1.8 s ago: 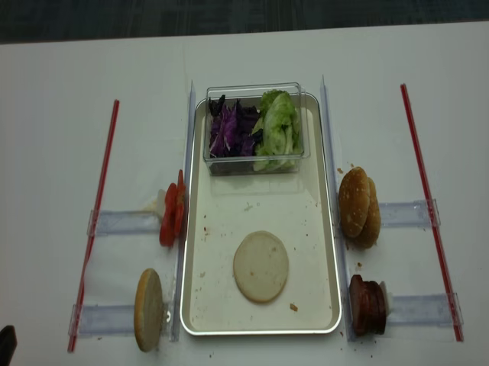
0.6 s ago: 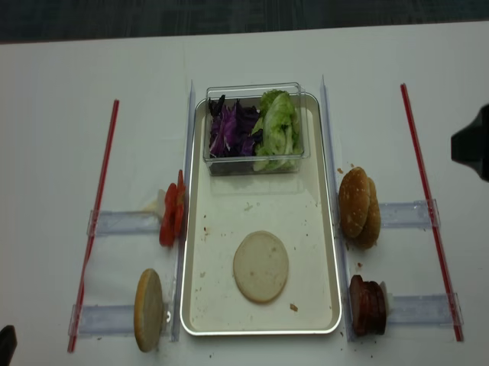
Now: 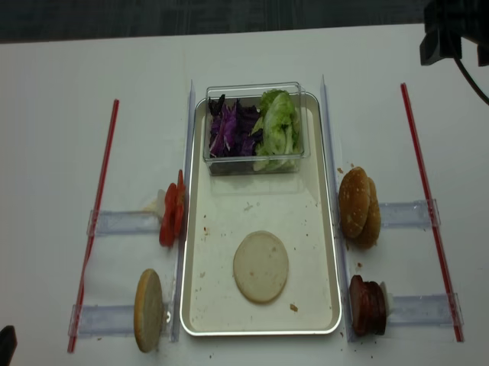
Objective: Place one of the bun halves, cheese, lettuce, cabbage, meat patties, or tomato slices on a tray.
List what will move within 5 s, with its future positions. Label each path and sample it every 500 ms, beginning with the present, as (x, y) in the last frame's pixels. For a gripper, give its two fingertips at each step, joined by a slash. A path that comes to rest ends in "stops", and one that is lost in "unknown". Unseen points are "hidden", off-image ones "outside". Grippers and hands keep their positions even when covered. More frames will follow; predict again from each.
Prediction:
right gripper: (423, 64)/(480, 65) (403, 54)/(454, 55) (400, 57)/(445, 56) (377, 53)/(417, 54) (328, 63)/(362, 64) (279, 110)/(310, 110) (263, 123)/(293, 124) (260, 133)/(291, 135) (266, 138)/(287, 140) (273, 141)/(283, 142) (273, 139)/(281, 140)

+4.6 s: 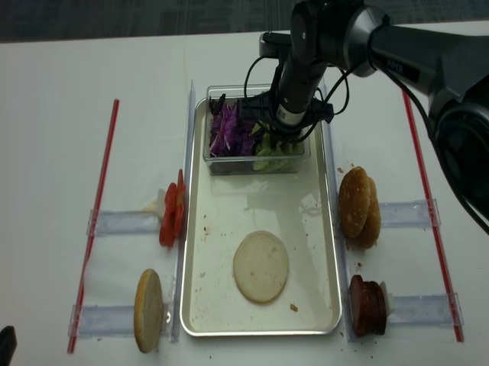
green lettuce leaf: (279, 124) (279, 120) (278, 109) (271, 130) (264, 152) (260, 200) (257, 251) (254, 255) (255, 257) (257, 259) (259, 261)
right gripper: (274, 142)/(282, 143) (273, 139)/(280, 140) (276, 126)/(282, 126) (270, 154)/(277, 153) (265, 182)/(271, 180) (262, 235)/(268, 231) (260, 285)/(266, 281) (257, 287)/(263, 284) (258, 290)/(265, 286) (257, 292)/(273, 283) (252, 299)/(297, 269)

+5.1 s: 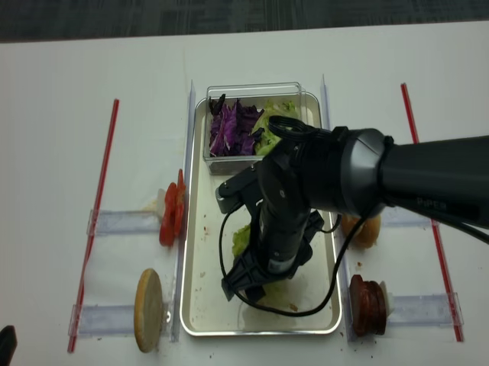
right gripper: (251, 300)/(303, 264) (246, 278)/(300, 239) (237, 259)/(285, 225) (228, 240)/(271, 211) (245, 208)/(286, 186) (276, 168)/(316, 154) (320, 121)/(362, 115) (391, 70)/(437, 69) (405, 62)/(452, 63) (410, 54)/(458, 55) (429, 48)/(482, 49)

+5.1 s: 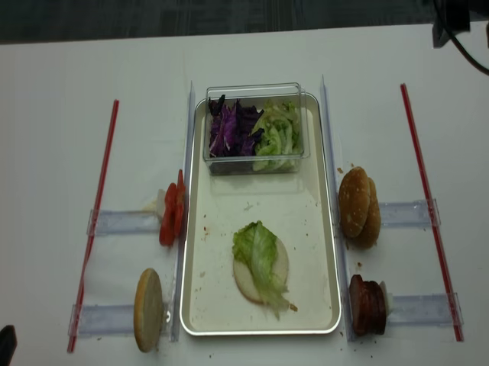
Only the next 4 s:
right gripper: (436, 47)/(487, 47) (478, 145)/(487, 146) outside outside outside outside outside outside outside

